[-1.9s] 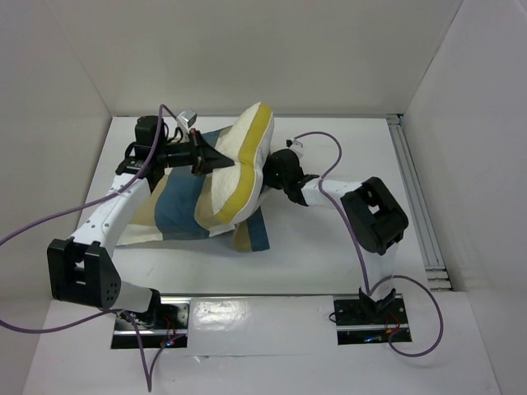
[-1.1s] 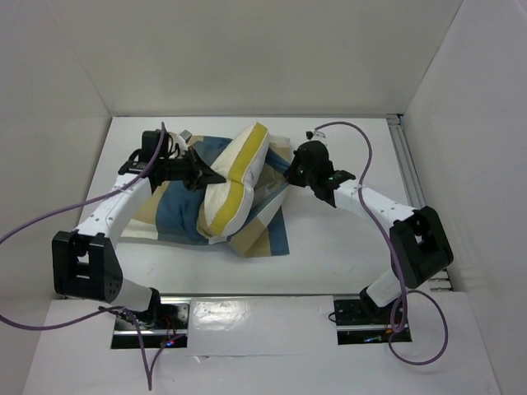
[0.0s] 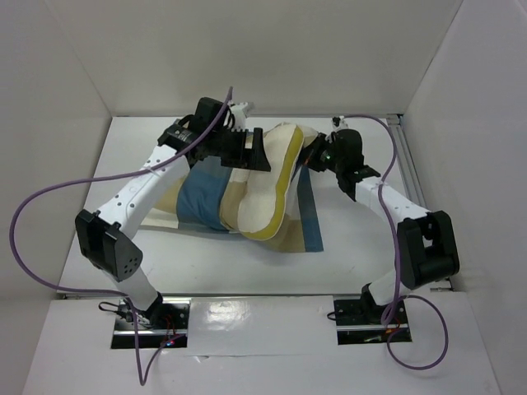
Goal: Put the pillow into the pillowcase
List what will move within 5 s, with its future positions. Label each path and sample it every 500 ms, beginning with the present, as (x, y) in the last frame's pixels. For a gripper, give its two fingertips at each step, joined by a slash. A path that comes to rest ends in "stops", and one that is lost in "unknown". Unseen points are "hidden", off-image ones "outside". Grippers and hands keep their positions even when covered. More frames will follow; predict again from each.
white pillow with yellow band: (239, 184) (236, 186) (236, 195) (237, 204) (239, 207) (223, 214) (208, 221) (195, 226) (189, 227) (194, 219) (208, 199)
blue, tan and white checked pillowcase: (231, 185) (216, 188) (216, 188) (221, 196) (223, 201) (210, 206) (197, 211) (186, 215) (181, 218) (185, 212) (199, 195)
robot's left gripper: (250, 167)/(270, 169) (275, 150)/(296, 152) (278, 180)/(278, 180) (276, 196)/(276, 196) (279, 202)/(279, 202) (280, 192)/(280, 192) (261, 199)/(271, 200) (232, 209)/(255, 217) (221, 202)/(237, 205) (188, 184)/(208, 181) (218, 212)/(246, 217)
robot's right gripper: (294, 155)/(294, 155) (287, 164)/(287, 164) (295, 173)/(295, 173) (296, 165)/(296, 165) (295, 159)/(295, 159) (302, 177)/(302, 177) (288, 189)/(301, 194) (300, 172)/(318, 178) (264, 200)/(283, 201) (234, 231)/(238, 231) (254, 180)/(263, 181)

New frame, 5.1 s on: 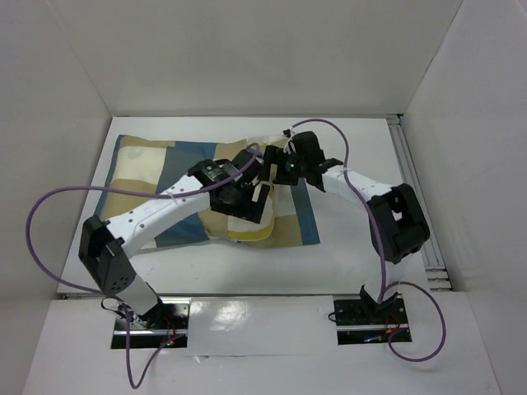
white pillow with yellow band: (211, 196) (211, 196) (202, 180) (200, 178) (196, 175) (200, 183) (202, 186) (202, 185) (200, 189) hidden hidden
blue, tan and white checked pillowcase: (203, 192) (201, 193) (195, 183) (194, 182) (190, 179) (194, 184) (201, 188) (200, 189) (200, 191) (205, 189) (208, 188)
robot's left gripper: (229, 213)/(256, 220) (254, 215)/(259, 217) (239, 179)/(239, 179) (238, 175)/(238, 175) (235, 168)/(235, 168) (223, 176)/(223, 176) (237, 179)/(237, 179) (244, 183)/(244, 183) (228, 196)/(244, 191) (230, 203)/(232, 202) (249, 193)/(249, 193)
robot's right gripper: (253, 177)/(273, 181) (299, 174)/(319, 181) (268, 198)/(277, 202) (250, 172)/(258, 177) (240, 168)/(245, 171) (256, 174)/(256, 174) (242, 185)/(242, 185) (237, 193)/(237, 193) (247, 200)/(247, 200) (250, 201)/(250, 201) (253, 191)/(253, 191)

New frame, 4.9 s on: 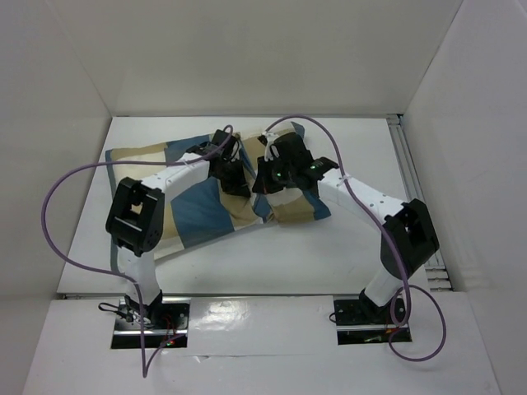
blue, tan and white checked pillowcase: (208, 188) (208, 188) (208, 188) (207, 186) (206, 183) (208, 185) (235, 190) (244, 180) (251, 172) (251, 172) (246, 173)
robot's left gripper: (249, 195)/(249, 195) (231, 187)/(231, 187) (226, 170)/(241, 165) (229, 157)/(229, 157) (226, 148)/(226, 148) (239, 148)/(239, 148) (284, 155)/(291, 153) (192, 153)/(211, 145) (140, 228)/(157, 207) (145, 220)/(154, 203) (143, 196)/(143, 196)
robot's right gripper: (253, 190)/(253, 190) (253, 191)/(272, 186) (249, 184)/(266, 180) (258, 180)/(258, 180) (238, 164)/(238, 164) (232, 188)/(250, 183) (296, 186)/(321, 189) (279, 211)/(304, 211) (290, 167)/(316, 171) (331, 200)/(353, 216) (336, 223)/(354, 242)

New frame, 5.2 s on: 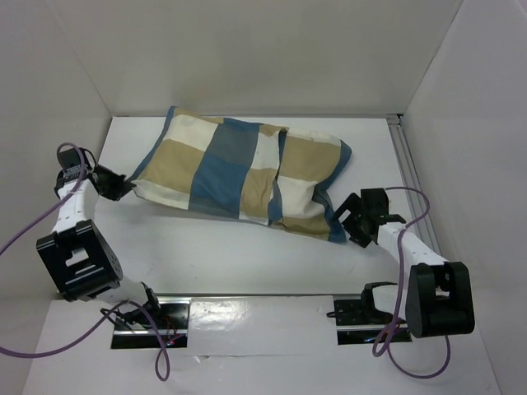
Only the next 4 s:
blue, tan and white checked pillowcase: (243, 173) (240, 172) (238, 152) (243, 161) (249, 174) (249, 161) (254, 180) (258, 188) (258, 180)
robot's left gripper: (134, 185)/(134, 185) (133, 185)/(133, 185) (108, 127)/(108, 127) (77, 128)/(77, 128) (126, 118)/(126, 118) (92, 114)/(92, 114) (103, 100)/(103, 100) (149, 141)/(164, 125) (164, 165)/(182, 154)
robot's right gripper: (331, 220)/(350, 238) (322, 232)/(323, 232) (373, 108)/(373, 108) (390, 116)/(390, 116) (391, 131)/(391, 131) (411, 130)/(411, 130) (413, 117)/(413, 117) (356, 123)/(379, 139) (350, 154)/(375, 168)

